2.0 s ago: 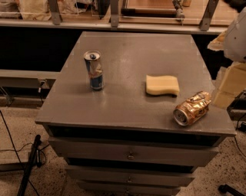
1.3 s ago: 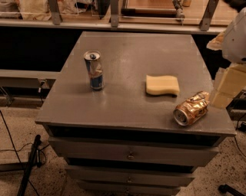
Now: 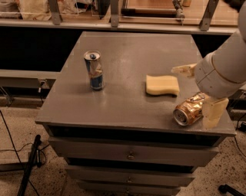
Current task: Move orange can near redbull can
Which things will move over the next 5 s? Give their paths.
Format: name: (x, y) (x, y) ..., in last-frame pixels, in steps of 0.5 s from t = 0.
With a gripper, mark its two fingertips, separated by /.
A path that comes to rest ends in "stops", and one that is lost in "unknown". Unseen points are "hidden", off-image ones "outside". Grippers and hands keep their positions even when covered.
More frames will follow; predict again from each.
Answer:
orange can: (193, 108) (193, 108) (193, 108) (193, 108) (192, 108) (189, 104) (190, 98) (192, 90) (191, 82) (188, 74) (180, 65)
robot gripper with yellow fingers: (172, 70)/(209, 127) (169, 76)/(209, 129) (167, 82)/(207, 130) (165, 89)/(202, 132) (170, 100)/(196, 129) (171, 97)/(190, 120) (173, 89)/(191, 114) (177, 77)/(193, 103) (178, 66)/(190, 93) (179, 55)/(185, 82) (175, 44)/(176, 72)

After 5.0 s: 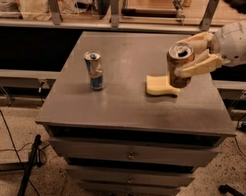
orange can: (180, 65) (170, 56) (168, 55) (154, 49) (144, 48) (137, 51) (131, 59) (125, 64) (119, 68) (118, 69) (117, 69)
robot gripper with yellow fingers: (175, 44)/(176, 72) (169, 32)/(163, 63) (167, 31)/(161, 62) (154, 28)/(146, 52) (144, 30)/(135, 49) (136, 35)/(128, 51) (131, 44)/(122, 59) (125, 49)/(116, 63) (119, 53)/(111, 67) (118, 54)/(110, 68) (116, 55)/(108, 69)

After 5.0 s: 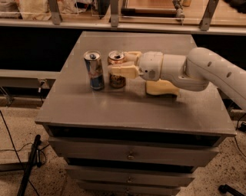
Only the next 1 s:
robot gripper with yellow fingers: (116, 55)/(108, 69) (126, 47)/(111, 78) (137, 41)/(123, 79)

